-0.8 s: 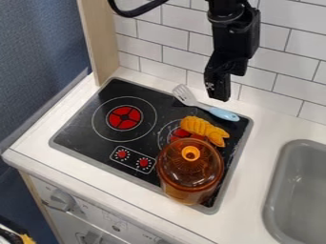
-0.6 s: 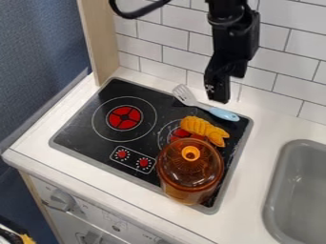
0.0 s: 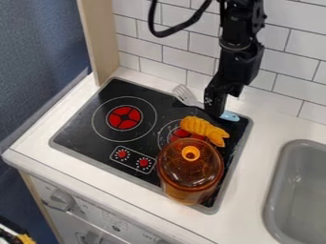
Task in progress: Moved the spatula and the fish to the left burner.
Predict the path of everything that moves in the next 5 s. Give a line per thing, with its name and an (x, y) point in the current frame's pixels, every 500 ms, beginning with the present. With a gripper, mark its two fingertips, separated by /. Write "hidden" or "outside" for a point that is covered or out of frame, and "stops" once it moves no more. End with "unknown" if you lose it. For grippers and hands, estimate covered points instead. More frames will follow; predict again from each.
grey spatula with blue handle: (205, 105) (205, 104) (206, 100) (207, 96) (208, 92) (243, 116) (266, 135) (256, 136) (224, 128) (191, 121) (155, 114)
orange toy fish: (204, 130) (204, 130) (204, 130) (204, 130) (204, 130) (204, 130) (204, 130) (204, 130) (184, 126) (160, 121) (145, 119)
black robot gripper: (212, 116)/(219, 111) (221, 123)/(227, 114) (225, 118)/(231, 110) (228, 114)/(235, 107) (232, 109)/(239, 103) (270, 131)/(278, 125) (295, 152)/(303, 146) (285, 152)/(292, 146) (251, 142)/(258, 136) (216, 134)/(223, 128) (180, 125)/(187, 119)

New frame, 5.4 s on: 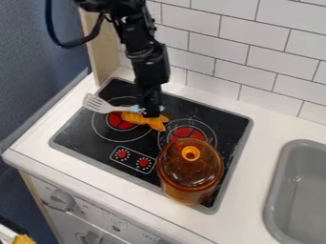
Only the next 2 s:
grey spatula with blue handle: (122, 108) (115, 106) (109, 115) (110, 127) (116, 130)
black robot gripper: (149, 118)/(154, 112) (141, 118)/(147, 112) (133, 132)/(140, 125) (131, 143)/(138, 135) (134, 147)/(142, 135)

